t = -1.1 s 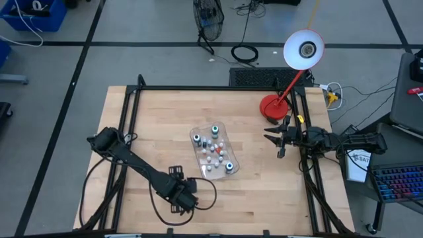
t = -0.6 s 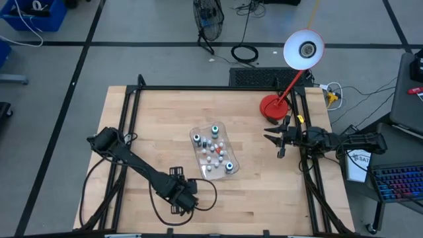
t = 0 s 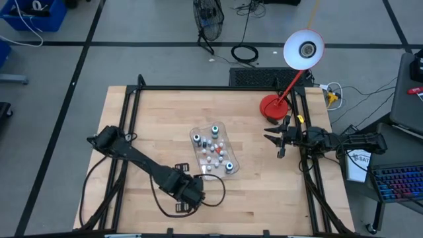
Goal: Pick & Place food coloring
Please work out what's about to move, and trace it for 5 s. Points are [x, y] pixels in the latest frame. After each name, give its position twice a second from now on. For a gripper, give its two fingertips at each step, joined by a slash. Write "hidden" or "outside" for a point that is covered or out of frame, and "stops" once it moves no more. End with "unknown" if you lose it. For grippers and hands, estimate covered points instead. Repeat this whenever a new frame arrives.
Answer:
robot's left gripper: [187, 184]/[188, 191] [206, 156]/[206, 163] [214, 147]/[214, 154] [215, 147]/[215, 153] [215, 150]/[215, 156] [215, 150]/[215, 160] [217, 142]/[216, 160] [177, 138]/[167, 158] [172, 127]/[170, 145] [163, 119]/[162, 137] [165, 120]/[167, 136]

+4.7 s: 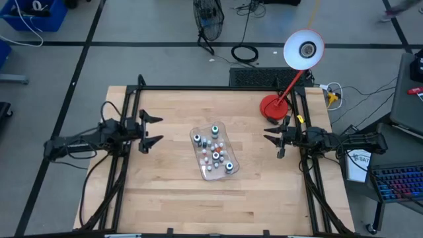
black floor fan: [208, 21] [208, 21] [208, 21] [209, 21] [209, 21] [209, 18] [210, 12] stops

